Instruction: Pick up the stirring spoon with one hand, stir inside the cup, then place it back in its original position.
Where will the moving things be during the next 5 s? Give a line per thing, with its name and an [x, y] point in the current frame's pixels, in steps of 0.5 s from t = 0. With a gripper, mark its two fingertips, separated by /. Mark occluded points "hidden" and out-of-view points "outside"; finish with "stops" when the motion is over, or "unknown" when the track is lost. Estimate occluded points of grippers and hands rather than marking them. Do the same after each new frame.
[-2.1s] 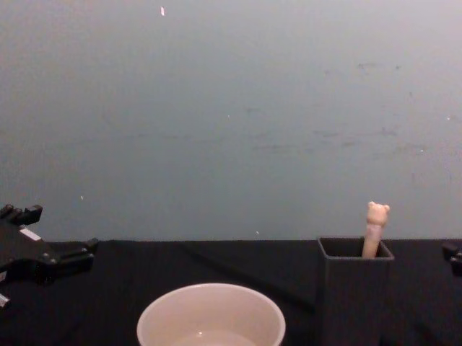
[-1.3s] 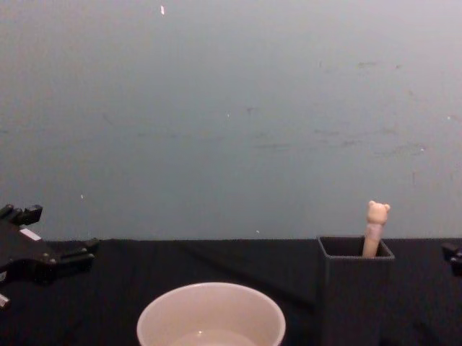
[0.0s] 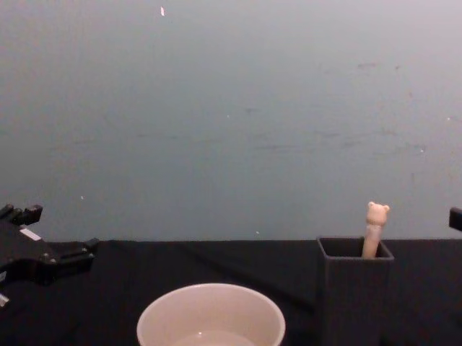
spoon with bear-shaped handle: [365, 283] [365, 283] [365, 283] [365, 283] [365, 283] [365, 283] [365, 282] [365, 282] [366, 282] [364, 279] [364, 242]
robot's right gripper: [457, 218]/outside [417, 218]/[460, 199] [379, 220]/[418, 205] [367, 219]/[405, 208] [362, 225]/[399, 215] [362, 225]/[399, 215] [362, 225]/[399, 215] [369, 222]/[390, 216] [378, 221]/[386, 219] [378, 221]/[386, 218] [382, 183]/[389, 183]

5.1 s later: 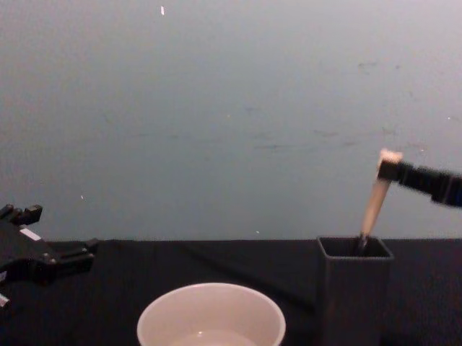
spoon with bear-shaped handle: [365, 234] [341, 214] [318, 195] [295, 175] [271, 224] [251, 256] [235, 262] [219, 268] [219, 276] [243, 290] [230, 281]
robot's right gripper: [387, 169]/[394, 169] [419, 87]/[425, 90] [381, 66]/[387, 70] [320, 108]/[327, 109] [284, 159]/[291, 156] [256, 199]/[263, 193] [215, 222]/[223, 216] [193, 218]/[201, 212] [228, 202]/[236, 197] [247, 221]/[255, 216] [205, 233]/[214, 228]

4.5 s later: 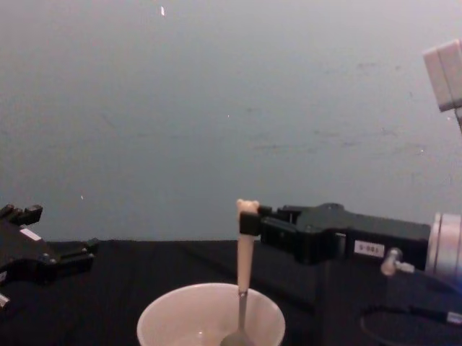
spoon with bear-shaped handle: [243, 290] [230, 281] [217, 273] [211, 280] [208, 297] [199, 290] [214, 276] [223, 286] [217, 299] [222, 273] [251, 231]
robot's right gripper: [247, 221]/[255, 216] [205, 233]/[214, 228] [200, 216]/[209, 211] [238, 204]/[246, 200] [229, 226]/[237, 221] [189, 225]/[199, 220] [213, 210]/[222, 206] [235, 216]/[243, 211] [208, 232]/[217, 226] [223, 207]/[233, 203] [253, 183]/[262, 181]

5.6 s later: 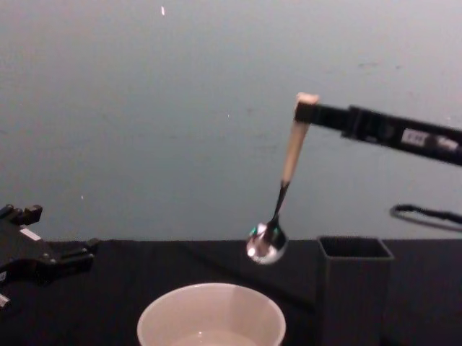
spoon with bear-shaped handle: [286, 180] [336, 141] [370, 154] [362, 198] [355, 239] [351, 268] [350, 278] [351, 281] [353, 281] [355, 283] [357, 284]
robot's right gripper: [305, 111]/[314, 113] [360, 76]/[368, 79] [394, 88]/[402, 90] [384, 129]/[393, 130] [367, 175]/[375, 175] [361, 209]/[370, 208] [362, 219]/[371, 218] [363, 220]/[371, 219] [362, 219]/[372, 218] [350, 220]/[379, 217] [345, 221]/[385, 217]

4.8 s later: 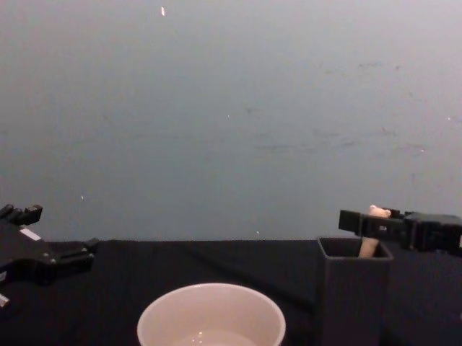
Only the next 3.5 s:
robot's right gripper: [346, 221]/[384, 217] [348, 211]/[391, 206] [409, 151]/outside [435, 256]/outside [436, 268]/outside stops

